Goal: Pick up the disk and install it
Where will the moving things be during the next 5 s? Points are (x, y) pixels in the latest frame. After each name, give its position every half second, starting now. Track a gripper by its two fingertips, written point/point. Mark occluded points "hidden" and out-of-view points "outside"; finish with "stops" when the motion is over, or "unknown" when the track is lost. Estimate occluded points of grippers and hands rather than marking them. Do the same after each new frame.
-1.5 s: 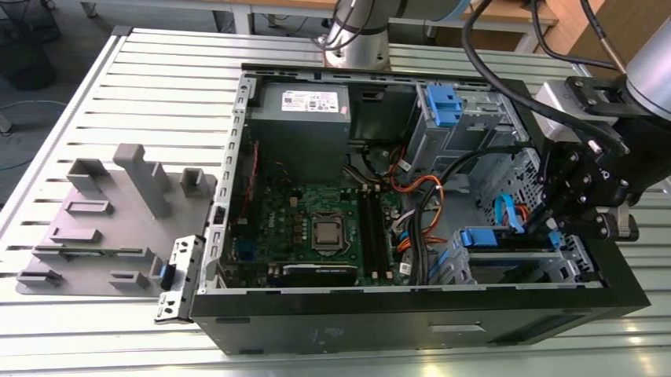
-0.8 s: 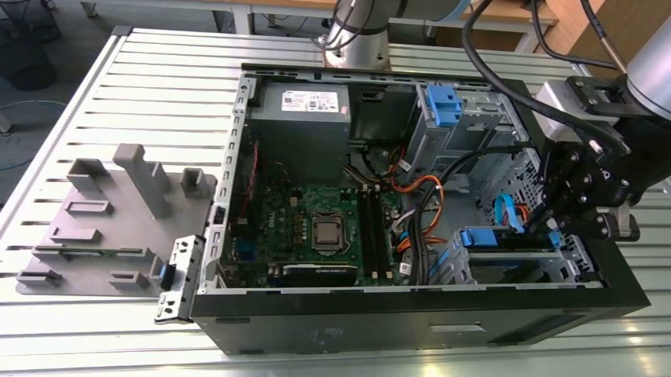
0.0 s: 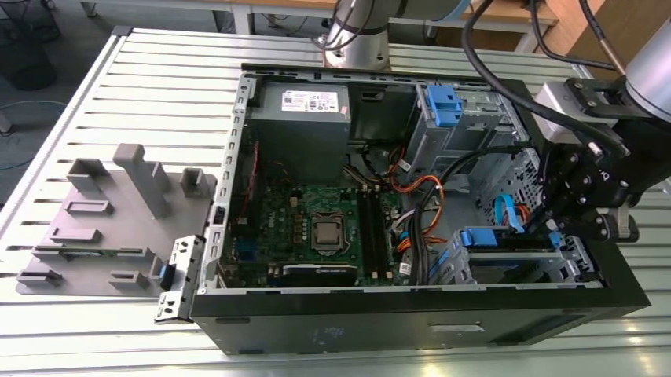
black robot gripper: (526, 231)/(524, 223) (525, 232)/(523, 224) (525, 233)/(522, 225) (524, 234)/(522, 226) (523, 235)/(521, 226) (523, 235)/(521, 226) (522, 237)/(520, 228) (524, 236)/(522, 227) (531, 231)/(528, 221) (540, 225)/(537, 214) (541, 224)/(538, 213)

